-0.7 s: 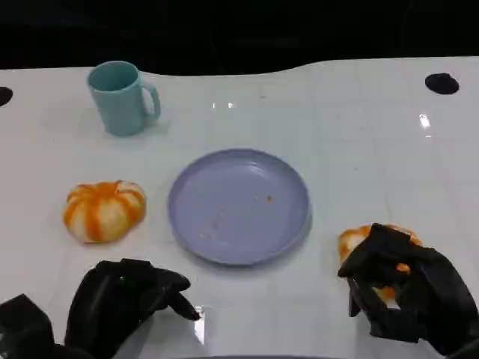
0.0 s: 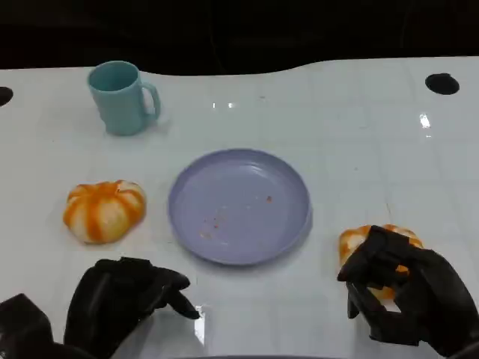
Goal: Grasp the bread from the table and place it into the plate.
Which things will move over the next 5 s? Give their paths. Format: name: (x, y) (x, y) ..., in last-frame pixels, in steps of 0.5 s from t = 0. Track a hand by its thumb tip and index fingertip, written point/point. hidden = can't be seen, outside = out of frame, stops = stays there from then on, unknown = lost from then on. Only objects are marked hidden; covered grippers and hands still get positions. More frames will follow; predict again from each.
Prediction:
orange striped bread roll: (382, 262) (382, 262) (382, 262) (382, 262) (382, 262) (378, 259) (370, 253) (365, 241) (362, 222) (358, 202) (338, 180)
left black robot hand: (198, 317)/(189, 283) (198, 316)/(189, 282) (199, 317)/(190, 283) (201, 319)/(192, 285) (204, 320)/(195, 286) (206, 321)/(197, 288) (208, 324)/(200, 290) (211, 327)/(203, 292) stops
right black robot hand: (351, 316)/(338, 279) (352, 313)/(336, 279) (368, 304)/(340, 250) (386, 298)/(347, 223) (394, 301)/(354, 233) (394, 299)/(354, 237) (383, 287)/(344, 232) (375, 272)/(340, 223) (369, 253)/(340, 206) (363, 234)/(340, 189) (345, 214)/(323, 169)

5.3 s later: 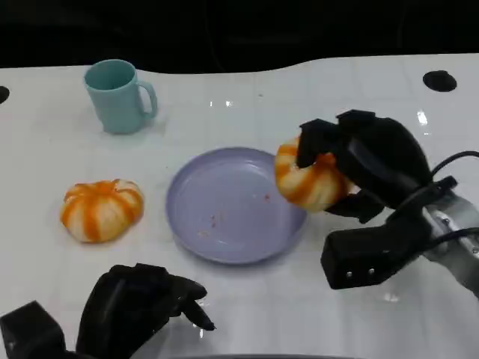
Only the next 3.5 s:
orange striped bread roll: (315, 173) (274, 186) (253, 199) (233, 211) stops
left black robot hand: (213, 328)/(206, 292) (213, 331)/(206, 296) (214, 333)/(206, 298) (214, 335)/(207, 300) (214, 335)/(207, 300) (214, 335)/(207, 299) (216, 339)/(209, 301) (213, 339)/(206, 302)
right black robot hand: (326, 209)/(299, 165) (286, 218)/(257, 177) (266, 215)/(238, 165) (247, 212)/(219, 153) (273, 231)/(246, 193) (299, 250)/(273, 232) (343, 296)/(317, 285) (358, 321)/(329, 298)

